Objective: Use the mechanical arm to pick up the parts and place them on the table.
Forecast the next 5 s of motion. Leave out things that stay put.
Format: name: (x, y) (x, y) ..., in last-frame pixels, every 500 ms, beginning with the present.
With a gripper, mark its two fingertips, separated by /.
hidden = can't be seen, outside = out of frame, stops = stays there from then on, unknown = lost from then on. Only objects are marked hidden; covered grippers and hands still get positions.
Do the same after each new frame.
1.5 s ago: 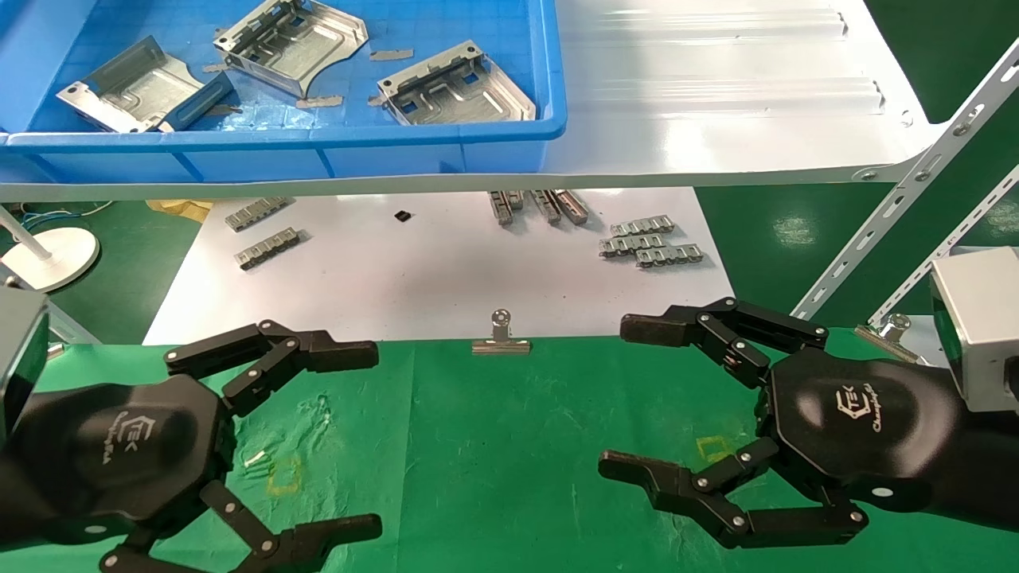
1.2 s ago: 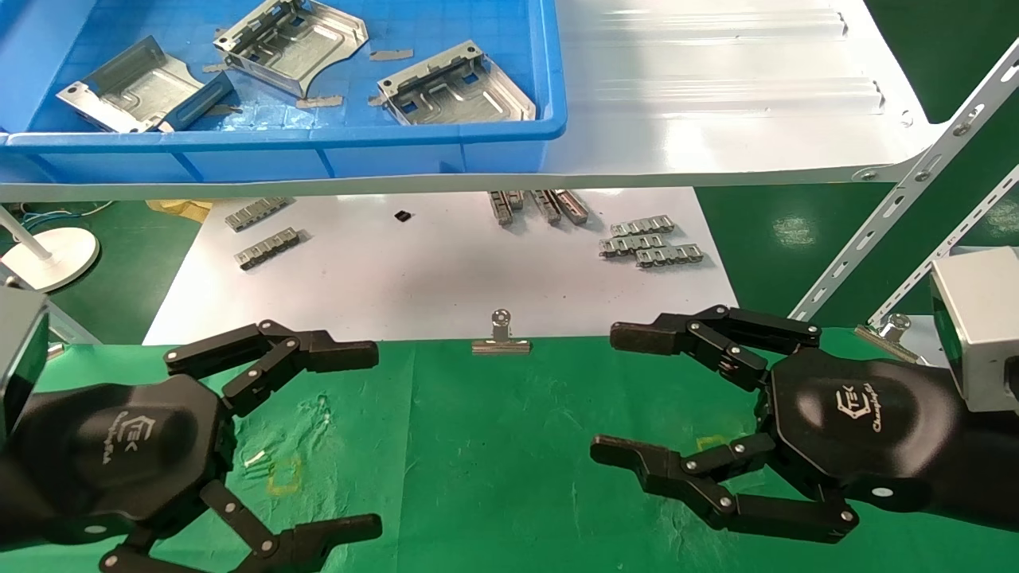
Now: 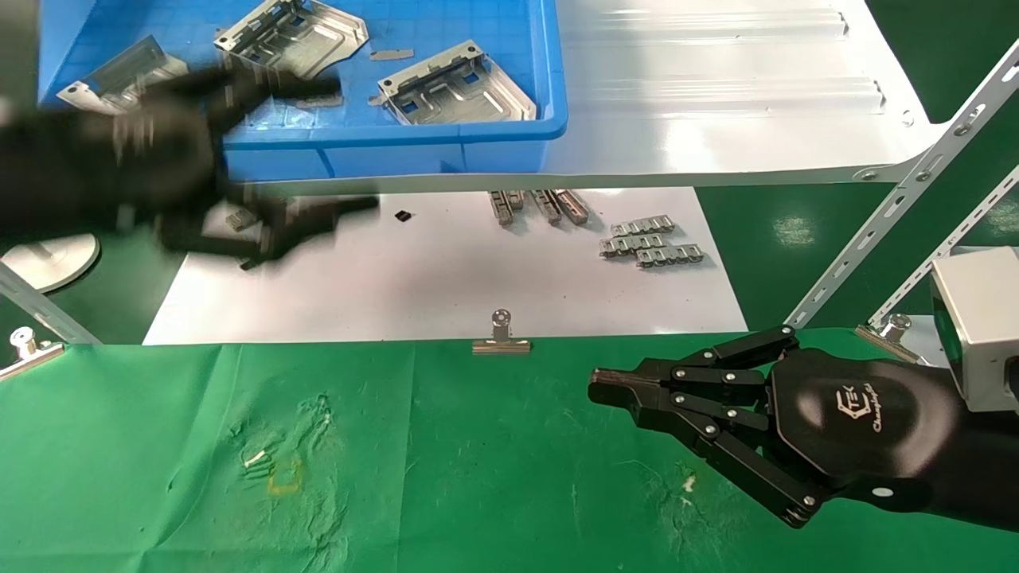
stamped metal bracket: (293, 43) (293, 43) (293, 43) (293, 43) (298, 41) (316, 102) (323, 196) (285, 422) (287, 442) (290, 462) (291, 474)
robot's left gripper: (375, 148)/(337, 63) (314, 20)/outside (298, 52)/(243, 15) (289, 45)/(251, 17) (286, 16)/(272, 5) (340, 9)/outside (319, 163)/(316, 150) (304, 355)/(304, 344) (297, 404)/(297, 395) (297, 432)/(298, 413) (305, 399)/(296, 352)
robot's right gripper: (665, 382)/(666, 375) (665, 381)/(666, 375) (665, 381)/(666, 375) (666, 389)/(667, 368) (672, 414)/(675, 348) (686, 441)/(689, 331) (693, 450)/(695, 327) stops

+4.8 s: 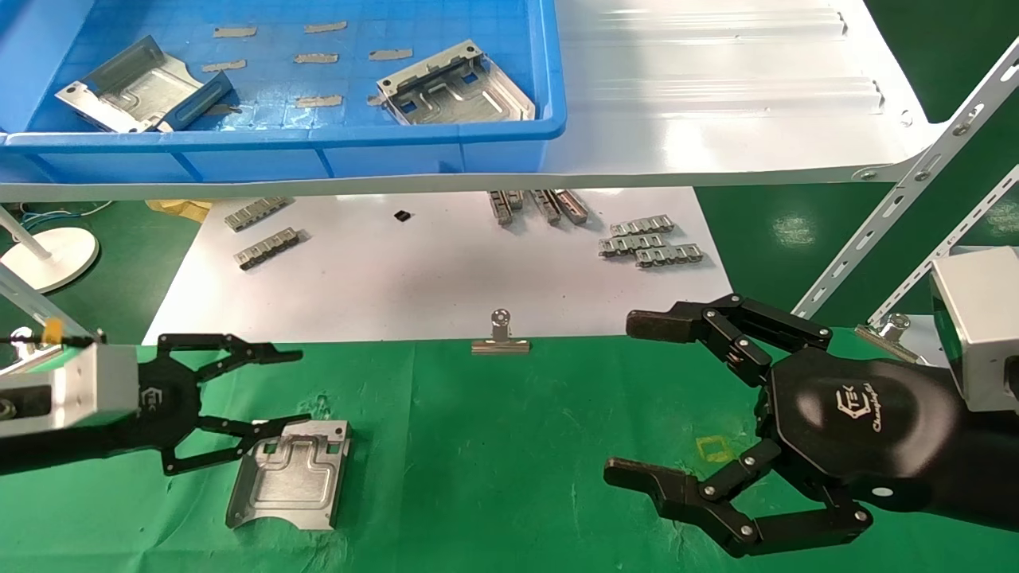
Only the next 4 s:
robot's left gripper: (306, 408)/(302, 372) (303, 405)/(289, 341) (318, 415)/(302, 332) (341, 423)/(326, 330) (360, 448)/(350, 339) (378, 503)/(373, 367) (384, 536)/(383, 384) (383, 528)/(381, 380) (383, 526)/(381, 380)

